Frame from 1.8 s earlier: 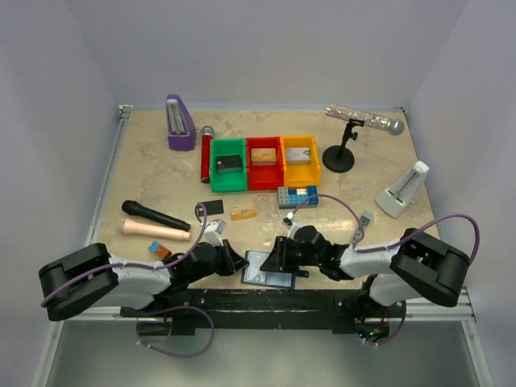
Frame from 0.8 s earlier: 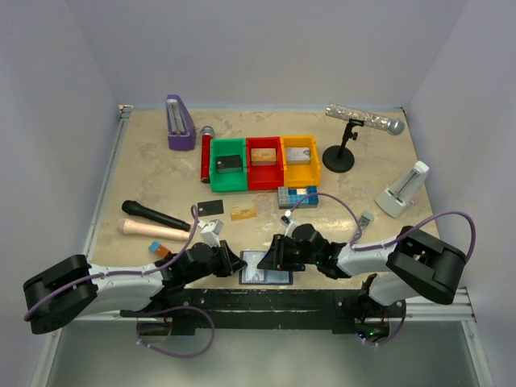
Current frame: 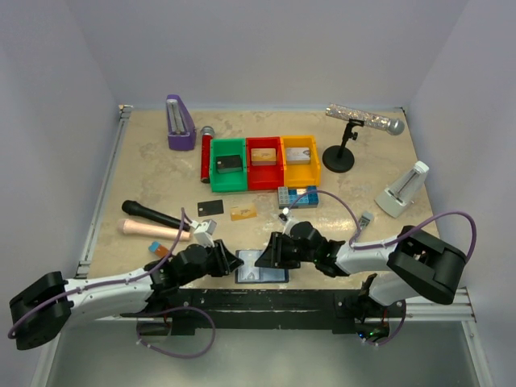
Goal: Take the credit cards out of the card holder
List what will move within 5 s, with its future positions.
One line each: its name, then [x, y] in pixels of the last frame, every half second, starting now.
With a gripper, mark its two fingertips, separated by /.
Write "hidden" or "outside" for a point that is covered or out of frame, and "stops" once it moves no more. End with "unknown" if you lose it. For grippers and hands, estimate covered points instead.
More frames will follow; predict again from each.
robot's left gripper: [237, 261]/[242, 261] [237, 255]/[239, 256] [245, 258]/[245, 258] [245, 259]/[245, 259] [244, 261]/[244, 261] [246, 261]/[246, 261] [248, 259]/[248, 259] [244, 256]/[244, 256] [236, 261]/[236, 261] stops
robot's right gripper: [255, 264]/[260, 264] [253, 265]/[258, 265] [253, 266]/[259, 266] [253, 267]/[259, 267] [252, 266]/[258, 267] [248, 265]/[255, 265] [250, 265]/[251, 265] [249, 265]/[252, 265] [245, 268]/[250, 268] stops

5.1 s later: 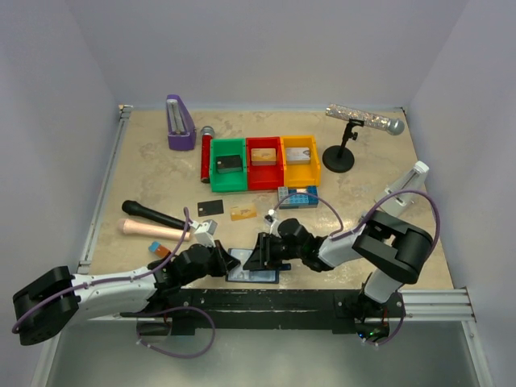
robot's left gripper: [239, 261]/[239, 261] [240, 261]/[240, 261] [236, 259]/[236, 259] [234, 261]/[234, 261] [236, 260]/[236, 260] [236, 260]/[236, 260] [234, 261]/[235, 261] [230, 261]/[233, 261] [226, 262]/[226, 262] stops

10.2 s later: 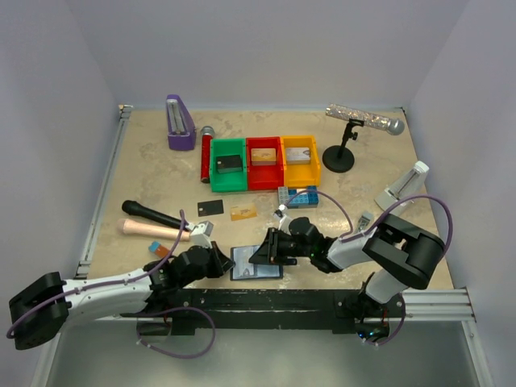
silver credit card: [245, 262] [247, 262] [247, 262] [248, 262] [248, 262] [249, 262] [251, 262] [253, 262] [255, 262] [262, 262] [269, 250]
robot's left gripper: [234, 262]/[234, 262] [235, 262]/[235, 262] [236, 262]/[236, 262] [235, 261]/[235, 261] [234, 261]/[234, 261] [233, 261]/[233, 261] [233, 261]/[233, 261] [233, 261]/[233, 261] [232, 261]/[232, 261] [231, 261]/[231, 261] [223, 251]/[236, 250]
robot's right gripper: [249, 260]/[252, 261] [246, 260]/[249, 262] [241, 260]/[245, 262] [243, 262]/[247, 263] [245, 263]/[248, 264] [247, 263]/[250, 264] [250, 262]/[253, 263] [254, 262]/[255, 263] [256, 263]/[256, 263] [264, 262]/[264, 262] [272, 253]/[272, 253]

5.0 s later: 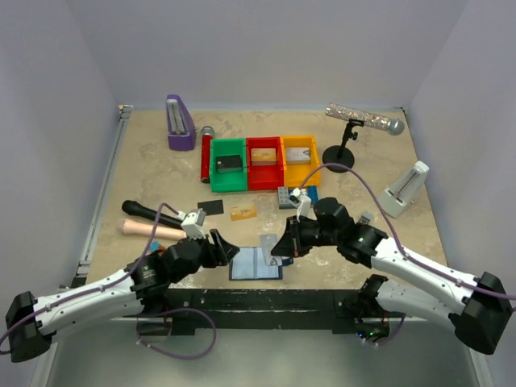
silver credit card: [270, 249] [280, 287] [275, 295] [271, 292] [265, 281] [257, 252] [255, 243] [256, 244] [271, 240] [294, 235] [300, 233]
robot's left gripper: [223, 248]/[238, 248] [249, 252]/[252, 265] [260, 271]/[261, 281] [263, 282]/[263, 282] [251, 268]/[251, 268] [241, 241]/[241, 241] [243, 242]/[243, 242] [243, 241]/[243, 241] [242, 239]/[245, 248] [229, 240]/[238, 244] [234, 247]/[244, 251]
robot's right gripper: [272, 253]/[272, 253] [282, 287]/[282, 287] [278, 295]/[278, 295] [274, 293]/[274, 293] [287, 266]/[294, 253] [276, 254]/[283, 248] [268, 247]/[272, 244] [266, 244]/[267, 243] [275, 245]/[275, 245] [299, 235]/[299, 235] [304, 231]/[304, 231]

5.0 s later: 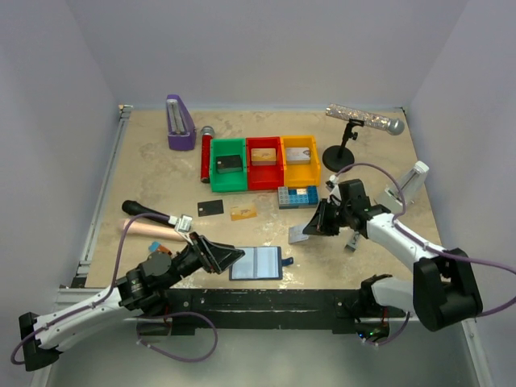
robot's left gripper: [234, 246]/[243, 251] [234, 247]/[244, 252] [234, 248]/[245, 253] [233, 250]/[246, 254] [227, 251]/[243, 253] [225, 260]/[243, 260] [233, 264]/[249, 266] [234, 257]/[251, 259] [234, 257]/[250, 260] [243, 264]/[256, 268] [246, 264]/[259, 268]
robot's right gripper: [304, 231]/[304, 231] [302, 223]/[302, 223] [300, 221]/[305, 223] [304, 217]/[312, 220] [293, 239]/[306, 237] [286, 262]/[300, 259] [289, 260]/[291, 259] [284, 260]/[284, 260] [279, 263]/[279, 263] [273, 263]/[273, 263] [272, 265]/[272, 265]

